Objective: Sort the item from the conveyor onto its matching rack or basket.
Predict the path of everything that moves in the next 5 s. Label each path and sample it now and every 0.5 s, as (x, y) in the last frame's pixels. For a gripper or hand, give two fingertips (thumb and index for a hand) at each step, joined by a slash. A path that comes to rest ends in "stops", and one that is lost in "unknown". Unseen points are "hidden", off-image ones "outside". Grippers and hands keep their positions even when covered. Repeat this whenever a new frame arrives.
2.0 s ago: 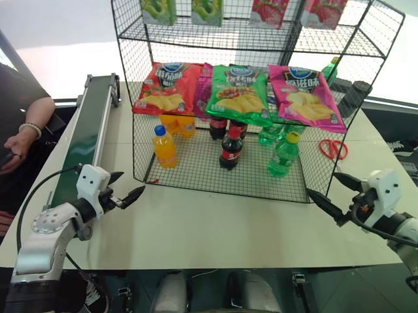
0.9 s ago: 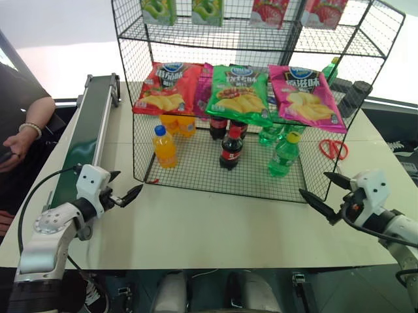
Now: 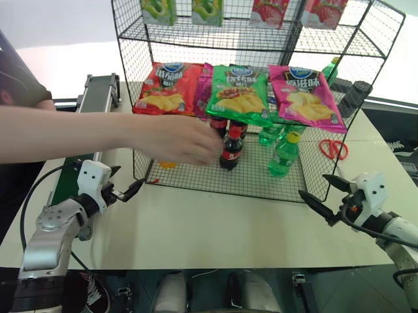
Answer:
green soda bottle with yellow cap: (284, 155) (284, 155) (257, 166) (213, 166) (38, 58) (77, 55) (88, 67) (85, 74) (82, 84) (79, 93) (75, 103)
green chip bag: (239, 95) (239, 95) (232, 97) (227, 99) stops
left gripper: (121, 166)/(145, 179) (121, 167)/(144, 179) (125, 165)/(148, 178) (127, 165)/(151, 178) (111, 170)/(136, 179) (65, 167)/(100, 165) (48, 166)/(84, 161) (52, 166)/(88, 161) stops
right gripper: (298, 190)/(322, 175) (297, 192)/(320, 177) (297, 195)/(320, 180) (297, 197)/(319, 183) (282, 192)/(304, 176) (252, 194)/(271, 174) (222, 204)/(240, 179) (220, 212)/(238, 186) (218, 216)/(235, 190) (213, 215)/(230, 188) (211, 216)/(227, 186)
hand (bare wrist) on the left: (212, 158)/(223, 145) (310, 128)/(317, 156) (273, 146)/(282, 154) (213, 150)/(226, 139) (18, 21)/(31, 11) (66, 38)/(74, 33) (74, 46)/(84, 44) outside outside outside outside
hand (with bracelet) on the right: outside outside outside (41, 153)/(51, 151) (29, 156)/(46, 158) (26, 158)/(44, 159) (23, 157)/(38, 161) (13, 150)/(15, 166) (1, 151)/(2, 172) (1, 146)/(1, 169) (1, 145)/(1, 169)

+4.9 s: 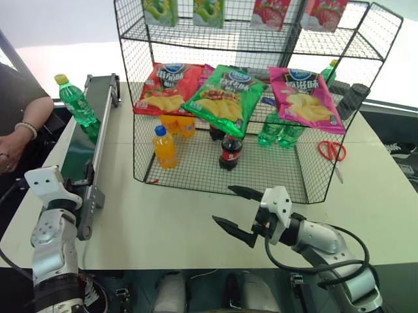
green soda bottle with yellow cap: (76, 101) (71, 113) (66, 127) (60, 141) (53, 157) (49, 161) (122, 162) (204, 172) (226, 179) (256, 165) (281, 161)
left gripper: (56, 166)/(90, 162) (56, 167)/(91, 164) (53, 169)/(88, 165) (50, 171)/(84, 166) (46, 169)/(78, 165) (47, 167)/(76, 163) (119, 166)/(144, 172) (200, 171)/(215, 192) (224, 176)/(234, 202) (207, 171)/(222, 194) (208, 168)/(225, 192)
right gripper: (212, 216)/(227, 186) (210, 215)/(225, 185) (209, 215)/(223, 185) (209, 215)/(222, 185) (208, 216)/(222, 186) (209, 214)/(223, 183) (213, 203)/(225, 173) (214, 197)/(227, 168) (214, 193)/(228, 170) (242, 173)/(262, 159) (269, 163)/(291, 159)

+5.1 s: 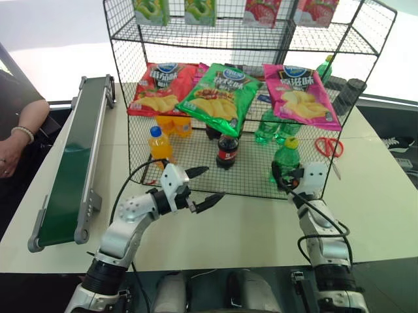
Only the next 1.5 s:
right gripper: (274, 162)/(297, 159) (274, 160)/(300, 158) (276, 168)/(304, 162) (278, 177)/(307, 166)

